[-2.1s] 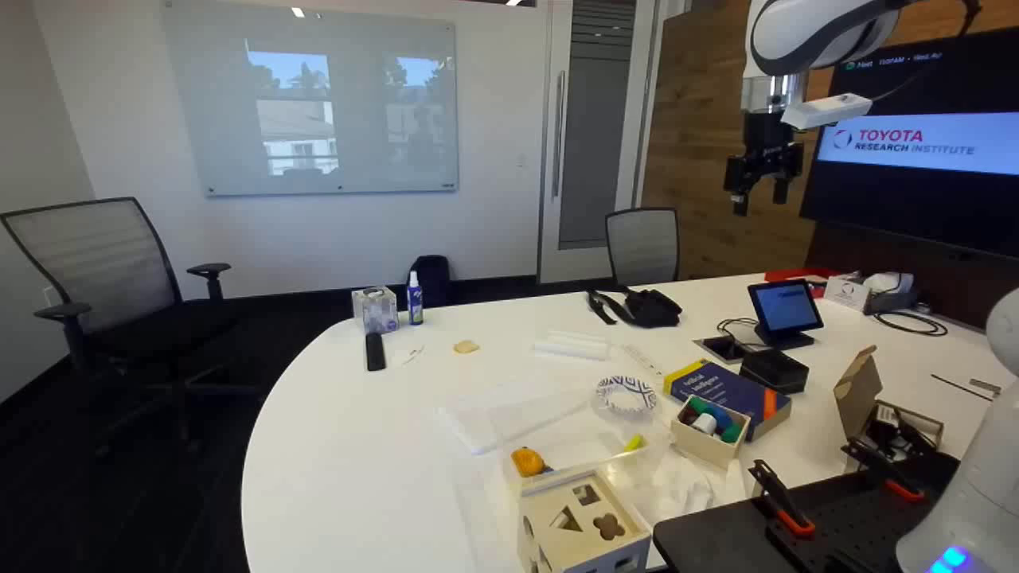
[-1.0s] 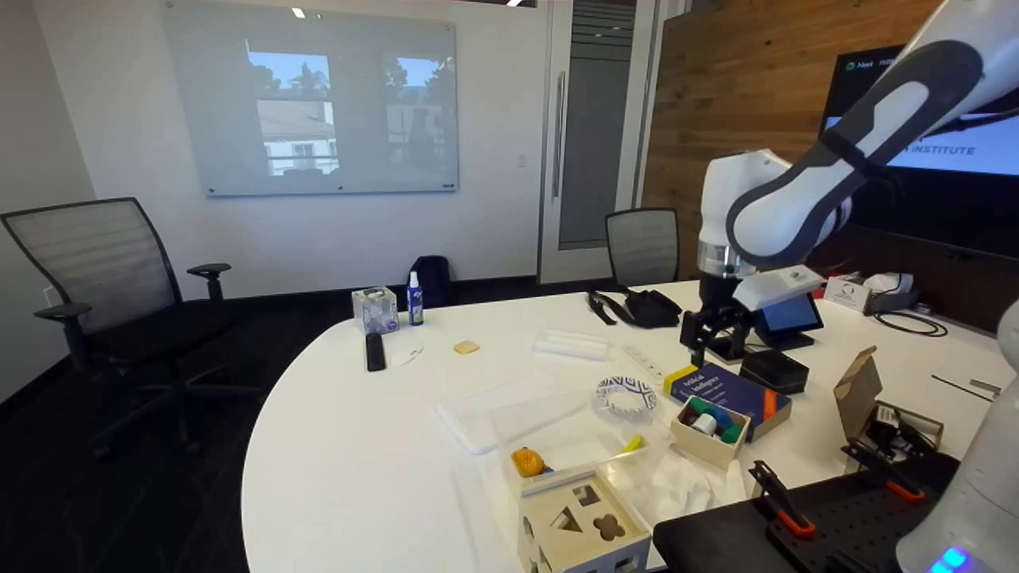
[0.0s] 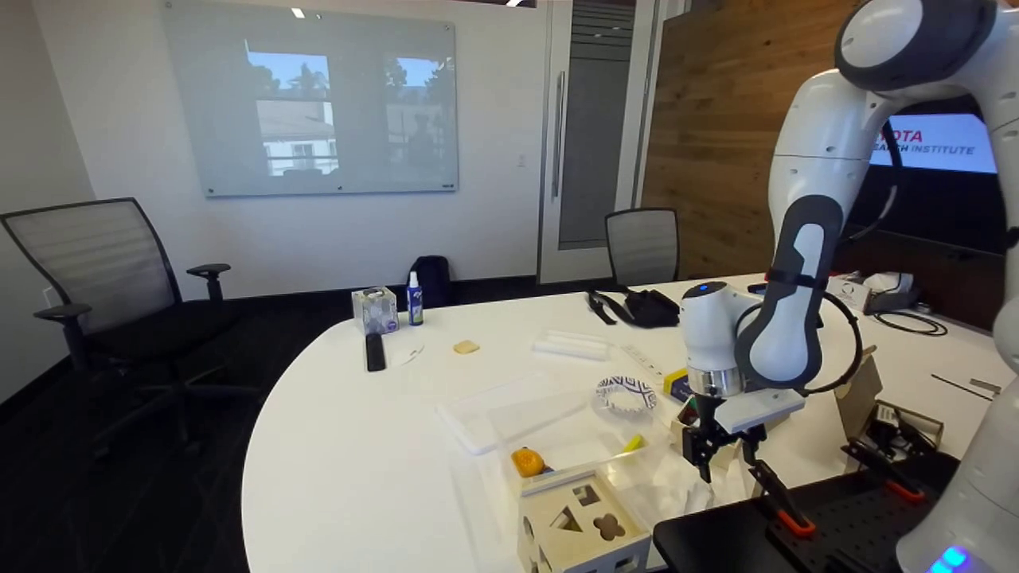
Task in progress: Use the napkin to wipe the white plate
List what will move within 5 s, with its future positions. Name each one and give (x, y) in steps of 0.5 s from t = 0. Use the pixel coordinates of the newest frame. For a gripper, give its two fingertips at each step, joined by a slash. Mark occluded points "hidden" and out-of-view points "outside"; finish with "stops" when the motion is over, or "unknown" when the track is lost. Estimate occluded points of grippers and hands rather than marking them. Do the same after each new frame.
white napkin: (694, 485) (695, 488) (696, 491) (697, 482) (685, 463) (661, 442) (637, 421) (628, 415) (624, 414) stops
gripper: (746, 462)/(706, 478) (718, 482)/(684, 493) (698, 490)/(686, 495) (704, 483)/(703, 484) (691, 404)/(690, 404) (638, 328)/(637, 328) (621, 372)/(620, 371) (635, 393)/(634, 393) (627, 406)/(626, 406) stops

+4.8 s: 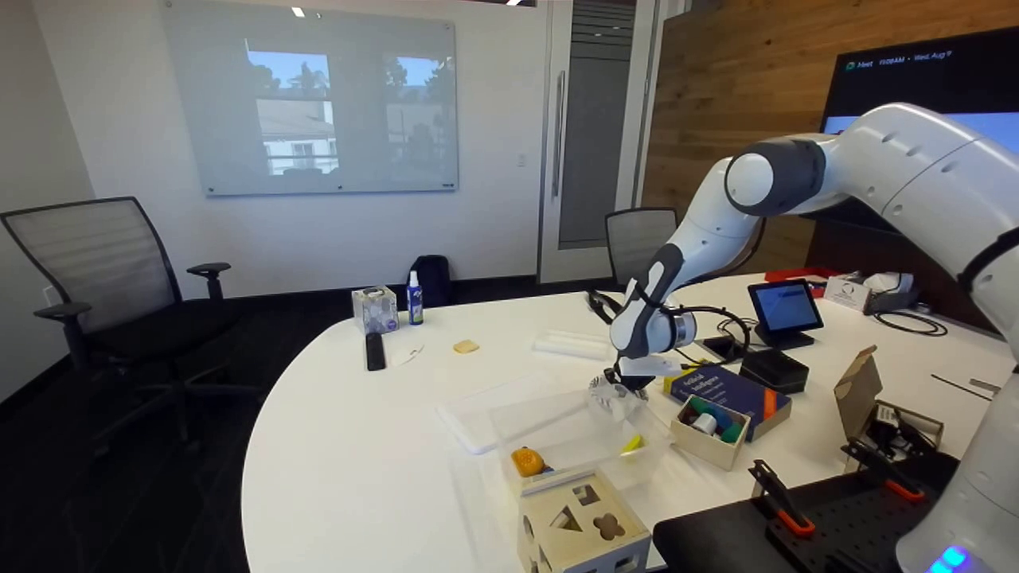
gripper: (625, 399)/(624, 399) (614, 404)/(613, 404) (626, 392)/(626, 392) (631, 403)/(630, 403) (621, 395)/(620, 395) (622, 390)/(621, 391) (626, 390)/(625, 390) (622, 389)/(621, 389) (632, 375)/(631, 375) (639, 395)/(638, 395) (627, 390)/(627, 390)

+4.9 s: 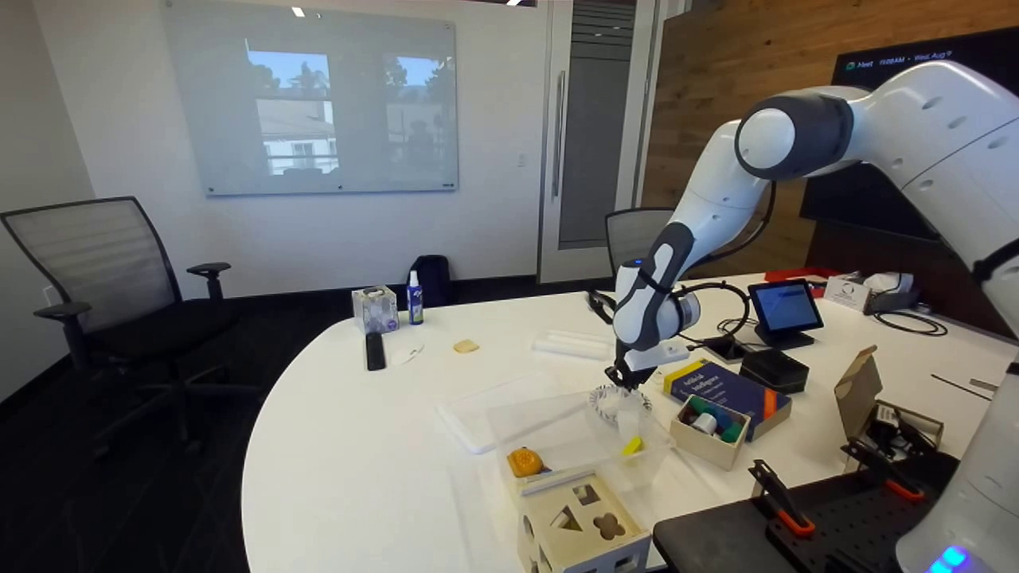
white napkin: (626, 417) (634, 416) (633, 416) (628, 416) (642, 410) (671, 402) (701, 393) (751, 431) (743, 463) (703, 476) (698, 480)
gripper: (629, 397)/(628, 397) (635, 378)/(635, 378) (636, 392)/(635, 392) (625, 389)/(624, 389) (635, 385)/(635, 385) (634, 365)/(633, 365) (681, 360)/(680, 360) (733, 412)/(733, 412) (728, 445)/(727, 445) (707, 454)/(706, 454) (714, 451)/(695, 457)

